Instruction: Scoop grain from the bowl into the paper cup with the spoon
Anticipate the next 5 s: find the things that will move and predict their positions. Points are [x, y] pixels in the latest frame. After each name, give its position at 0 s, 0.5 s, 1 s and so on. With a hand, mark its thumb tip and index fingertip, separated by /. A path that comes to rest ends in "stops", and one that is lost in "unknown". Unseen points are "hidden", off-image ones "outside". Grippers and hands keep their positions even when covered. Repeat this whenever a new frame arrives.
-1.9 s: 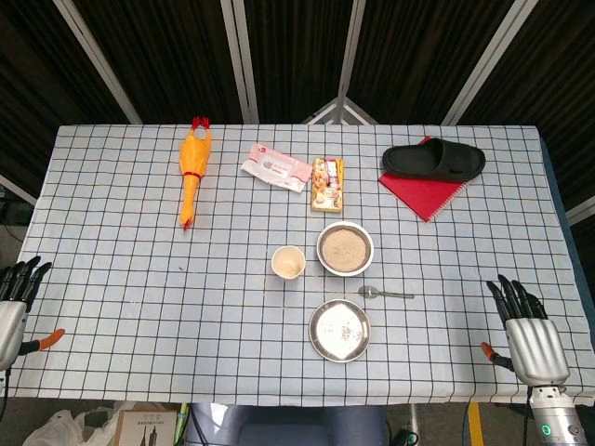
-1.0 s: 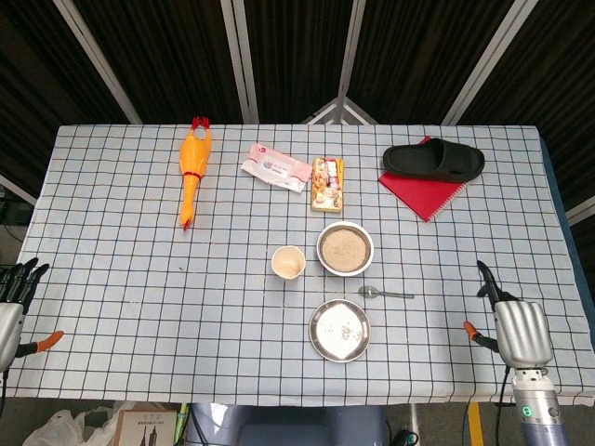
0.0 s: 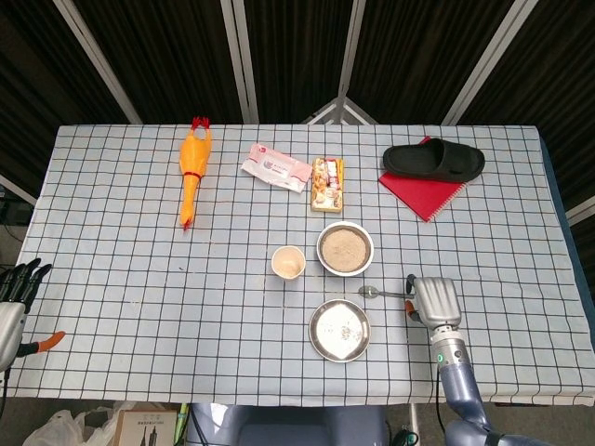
metal spoon: [382, 294] [382, 294] [382, 294] [382, 293] [382, 292] [382, 291] [388, 256] [378, 245] [373, 240] [368, 245] [364, 236]
right robot hand: [408, 302]/[409, 292] [405, 299]/[406, 291] [407, 300]/[408, 293] [408, 299]/[410, 294] [409, 299]/[410, 295] [409, 297]/[411, 293] [417, 262]/[418, 256] [402, 248]/[402, 241] [392, 241]/[391, 234] [385, 245]/[383, 239] [380, 237]/[378, 230]

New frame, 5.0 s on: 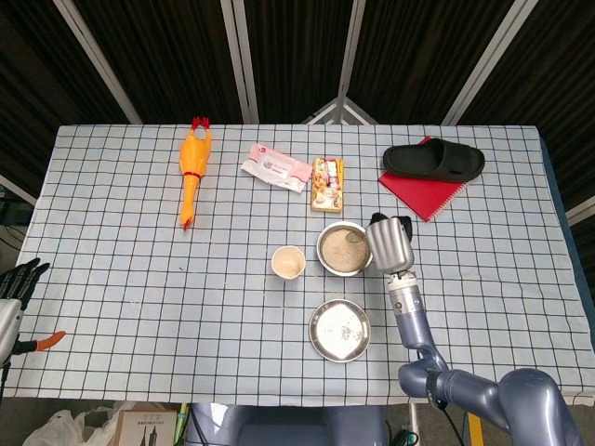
metal spoon: [364, 236] [364, 246] [361, 249] [361, 250] [362, 250] [362, 250] [361, 251] [355, 251] [343, 245] [325, 255] [313, 262]
right robot hand: [380, 237]/[378, 230] [379, 247]/[377, 241] [377, 250]/[375, 243] [381, 251]/[380, 245] [387, 254]/[386, 247] [390, 254]/[390, 248] [390, 257]/[389, 250] [385, 256]/[384, 250] [373, 251]/[372, 244] [355, 259]/[354, 252] [341, 265]/[340, 258]

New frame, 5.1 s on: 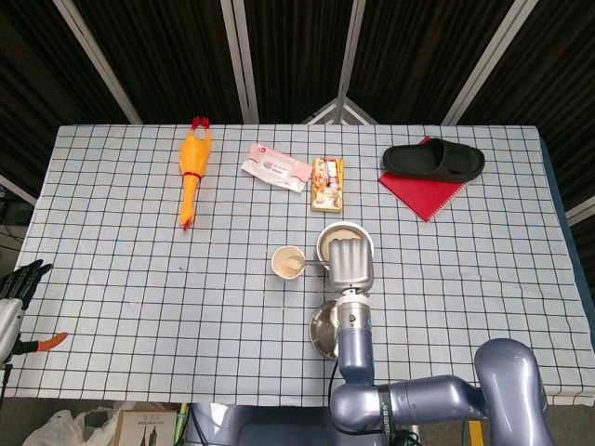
metal spoon: [311, 263] [300, 263] [296, 258] [294, 258] [293, 259] [292, 259] [291, 255] [290, 249] [295, 246] [326, 278] [343, 312]
right robot hand: [338, 266]/[337, 259] [324, 262]/[322, 256] [318, 254]/[315, 248] [313, 254]/[309, 247] [312, 254]/[308, 248] [311, 254]/[307, 247] [311, 249]/[307, 242] [311, 244]/[307, 238] [316, 242]/[312, 235] [353, 274]/[350, 268] [368, 307]/[365, 300]

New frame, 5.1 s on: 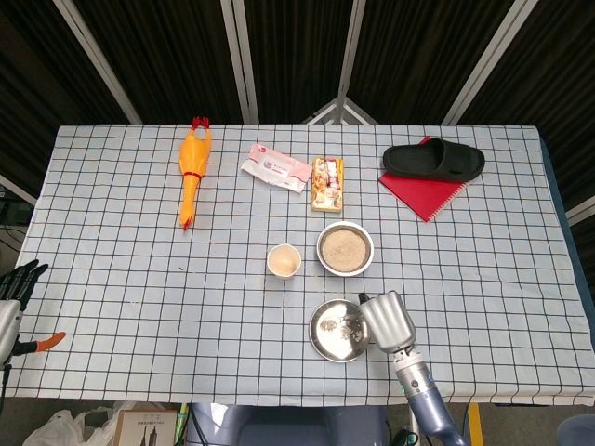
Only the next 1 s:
right robot hand: [370, 313]/[367, 307] [377, 319]/[374, 310] [403, 309]/[393, 270]

